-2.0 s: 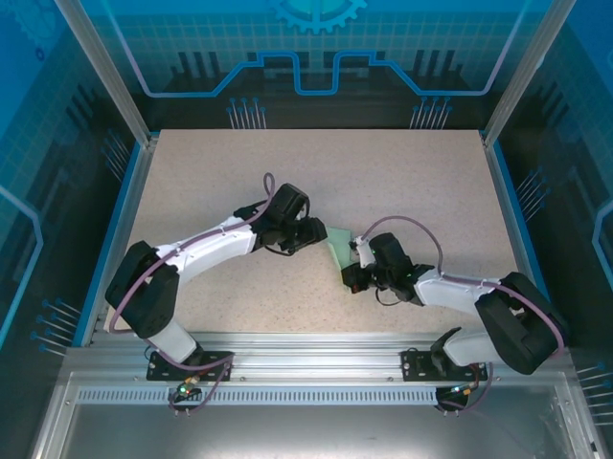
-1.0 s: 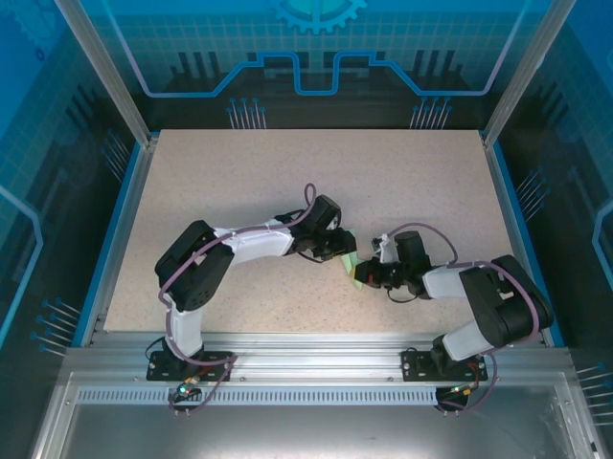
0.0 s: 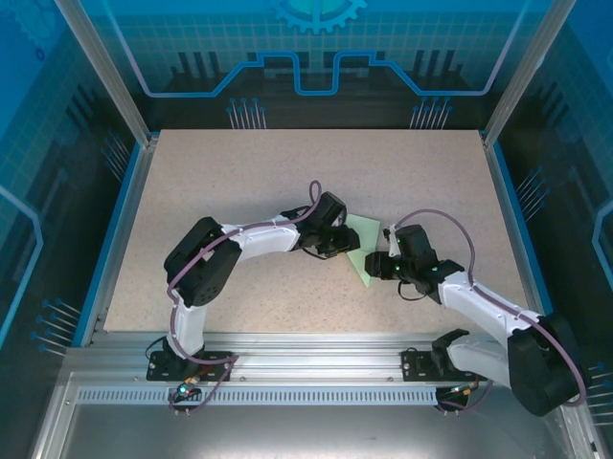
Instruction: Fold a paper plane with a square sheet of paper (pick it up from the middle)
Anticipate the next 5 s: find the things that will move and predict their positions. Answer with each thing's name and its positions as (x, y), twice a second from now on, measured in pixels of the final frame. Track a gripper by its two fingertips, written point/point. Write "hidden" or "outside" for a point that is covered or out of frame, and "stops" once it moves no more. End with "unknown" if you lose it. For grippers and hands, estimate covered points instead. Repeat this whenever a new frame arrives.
light green paper sheet: (362, 245) (362, 245) (358, 245) (350, 251) (337, 258) (328, 263) (322, 266) (319, 268) (315, 270) hidden (314, 276)
robot's left gripper: (347, 251)/(356, 247) (346, 252)/(356, 249) (347, 252)/(355, 249) (345, 258)/(346, 258) (323, 264)/(324, 264) (316, 269)/(317, 269) (318, 268)/(319, 267) (317, 269)/(318, 268) (316, 268)/(318, 267) (296, 263)/(316, 252) (281, 269)/(302, 258)
robot's right gripper: (368, 262)/(379, 262) (364, 256)/(374, 258) (364, 256)/(367, 256) (363, 255)/(372, 257) (353, 256)/(363, 257) (336, 297)/(345, 288) (322, 296)/(329, 285) (322, 285)/(326, 279) (322, 280)/(322, 280) (310, 279)/(310, 279) (324, 284)/(324, 284)

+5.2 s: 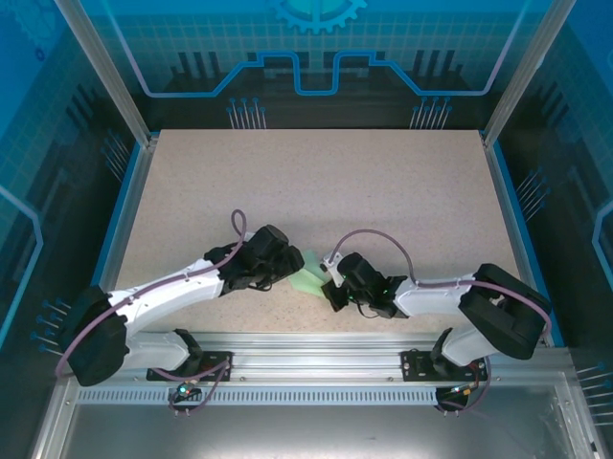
light green paper sheet: (314, 276) (322, 262) (323, 259) (322, 258) (319, 261) (314, 265) (313, 263) (318, 257) (314, 262) (304, 270) (305, 275)
robot's left gripper: (276, 273)/(297, 262) (290, 269)/(299, 263) (316, 274)/(318, 273) (325, 271)/(328, 270) (316, 276)/(320, 273) (294, 286)/(298, 282) (295, 281)/(299, 278) (310, 275)/(314, 271) (298, 279)/(301, 277) (261, 280)/(265, 274) (245, 283)/(251, 276)
robot's right gripper: (324, 286)/(324, 286) (342, 262)/(342, 262) (351, 261)/(351, 261) (343, 267)/(343, 267) (335, 281)/(335, 281) (324, 288)/(324, 288) (321, 277)/(321, 277) (325, 278)/(325, 278) (320, 282)/(320, 282) (312, 286)/(324, 275) (296, 284)/(316, 266)

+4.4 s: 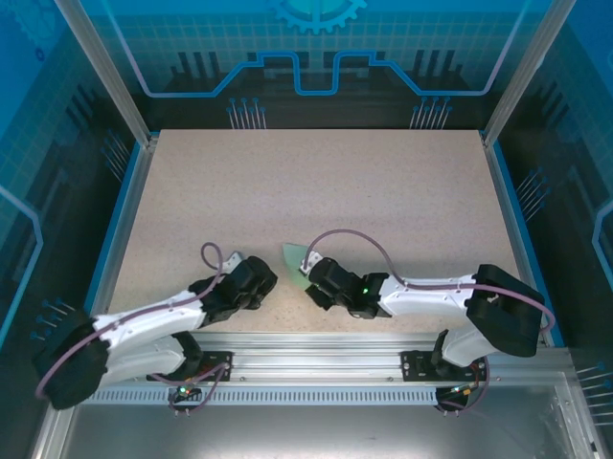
light green paper sheet: (304, 269) (305, 274) (306, 279) hidden hidden (309, 285) (300, 285) (295, 285) (297, 285) stops
robot's left gripper: (267, 282)/(271, 277) (245, 282)/(251, 275) (242, 284)/(248, 276) (240, 285)/(248, 277) (238, 286)/(246, 277) (237, 287)/(245, 278) (243, 286)/(253, 277) (246, 286)/(256, 277) (258, 285)/(270, 276) (264, 288)/(278, 279) (264, 287)/(278, 278)
robot's right gripper: (312, 286)/(320, 278) (297, 284)/(317, 266) (301, 286)/(316, 271) (316, 275)/(321, 271) (323, 279)/(327, 275) (304, 294)/(318, 282) (307, 296)/(328, 275) (308, 303)/(313, 298) (312, 296)/(314, 294) (316, 294)/(320, 292) (308, 298)/(318, 293)

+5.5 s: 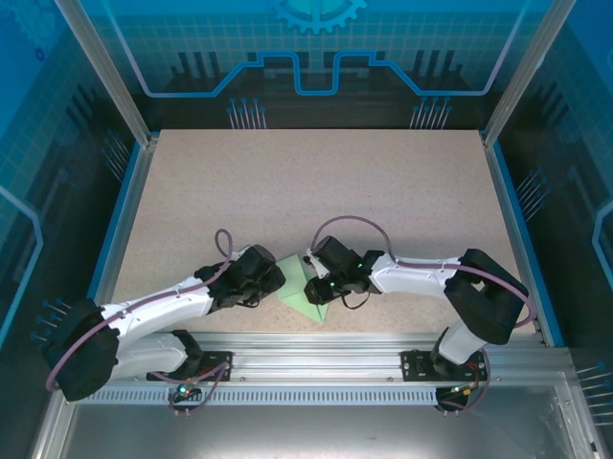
light green paper sheet: (301, 286) (307, 279) (307, 279) (311, 279) (314, 278) (314, 278) (314, 278) (323, 274) (332, 271) (335, 270) (336, 269)
robot's left gripper: (264, 288)/(279, 278) (273, 288)/(289, 279) (288, 288)/(303, 279) (308, 277)/(309, 276) (310, 277)/(310, 277) (310, 278)/(310, 277) (310, 278)/(310, 277) (300, 278)/(313, 270) (297, 271)/(314, 261) (313, 271)/(332, 261) (317, 269)/(339, 258)
robot's right gripper: (310, 295)/(314, 293) (320, 294)/(323, 293) (320, 293)/(323, 293) (323, 291)/(329, 290) (321, 303)/(332, 293) (313, 302)/(321, 294) (321, 294)/(323, 293) (334, 294)/(334, 294) (336, 290)/(336, 290) (339, 286)/(339, 286) (340, 287)/(340, 287)

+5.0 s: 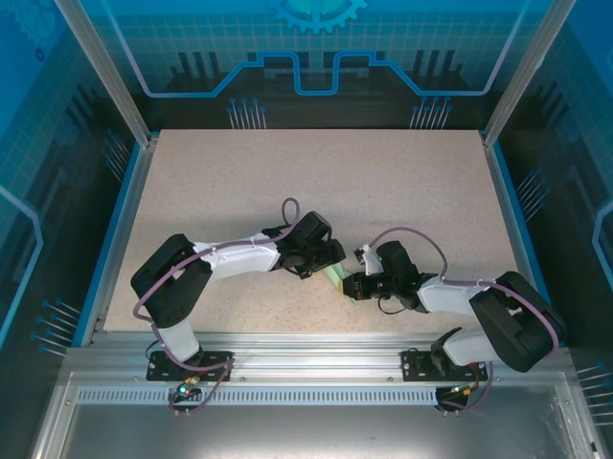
robot's left gripper: (317, 269)/(339, 258) (319, 269)/(334, 262) (327, 264)/(329, 263) (327, 262)/(328, 262) (328, 260)/(329, 260) (328, 261)/(328, 261) (311, 254)/(327, 245) (311, 250)/(324, 243) (328, 259)/(338, 254) (336, 261)/(346, 256) (337, 262)/(347, 258)
robot's right gripper: (340, 287)/(340, 287) (342, 288)/(346, 288) (339, 292)/(348, 288) (339, 292)/(352, 281) (341, 287)/(350, 278) (349, 283)/(349, 283) (343, 281)/(343, 281) (340, 284)/(340, 284) (341, 282)/(341, 282) (340, 283)/(340, 283) (343, 283)/(349, 284)

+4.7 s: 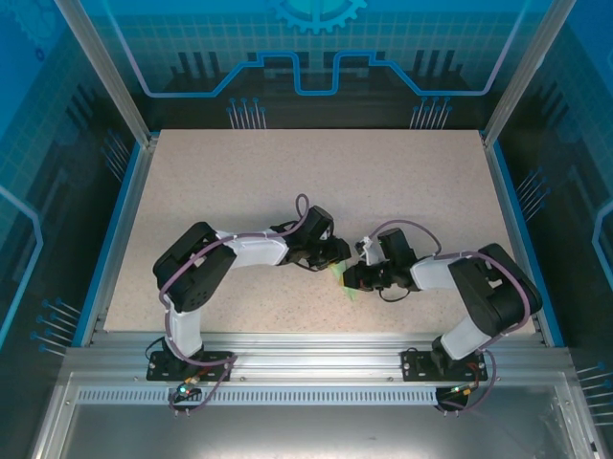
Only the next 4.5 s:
robot's right gripper: (340, 282)/(342, 283) (344, 283)/(352, 283) (343, 285)/(357, 282) (345, 286)/(356, 283) (348, 286)/(352, 285) (349, 284)/(350, 284) (350, 282)/(350, 282) (349, 282)/(350, 282) (353, 275)/(356, 275) (349, 281)/(350, 281)

